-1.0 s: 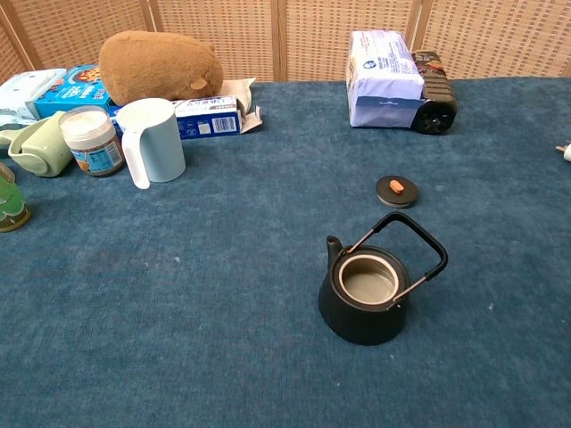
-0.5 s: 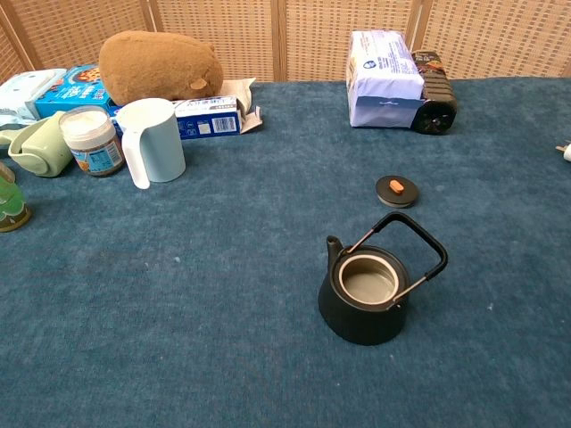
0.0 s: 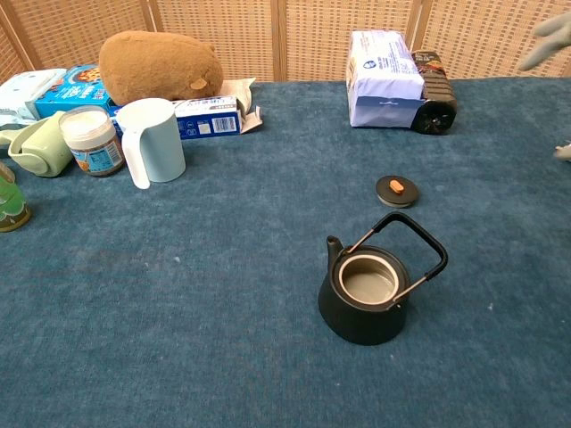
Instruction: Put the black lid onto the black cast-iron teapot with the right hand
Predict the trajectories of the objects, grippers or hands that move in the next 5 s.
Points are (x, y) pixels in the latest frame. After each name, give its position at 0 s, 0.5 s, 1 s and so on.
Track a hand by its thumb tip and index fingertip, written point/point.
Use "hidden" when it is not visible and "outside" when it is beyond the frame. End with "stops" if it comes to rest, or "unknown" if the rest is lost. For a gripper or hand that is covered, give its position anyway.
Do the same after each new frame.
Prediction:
black lid with orange knob: (397, 191) (397, 191) (397, 191) (397, 191) (397, 191) (397, 191) (395, 192) (393, 177) (387, 165) (366, 191) (342, 238)
five-fingered robot hand: (555, 154)/(521, 69) (433, 183)/(410, 128) (422, 192)/(407, 145) (415, 203)/(398, 158) (407, 207)/(391, 162) (402, 211)/(390, 173) (399, 211)/(388, 176) (397, 197)/(385, 159) (396, 189)/(374, 144) (381, 219)/(346, 166) (358, 267)/(319, 214)

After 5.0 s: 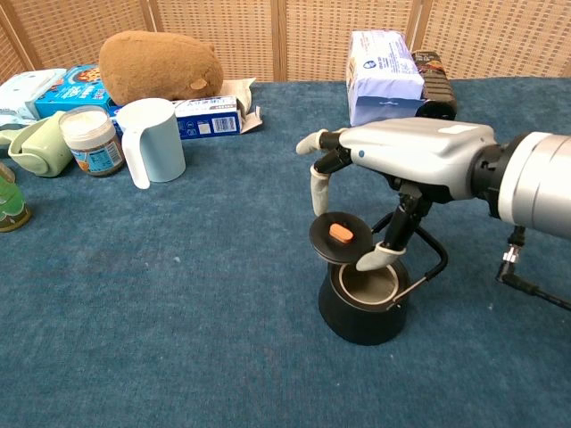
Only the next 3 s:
black lid with orange knob: (342, 238) (361, 251) (366, 265) (368, 273) (369, 280) stops
five-fingered robot hand: (358, 267)/(319, 214) (379, 279)/(340, 226) (385, 294)/(344, 242) (386, 298)/(343, 246) (389, 296)/(333, 235) (390, 246)/(334, 179) (490, 126)/(454, 32)

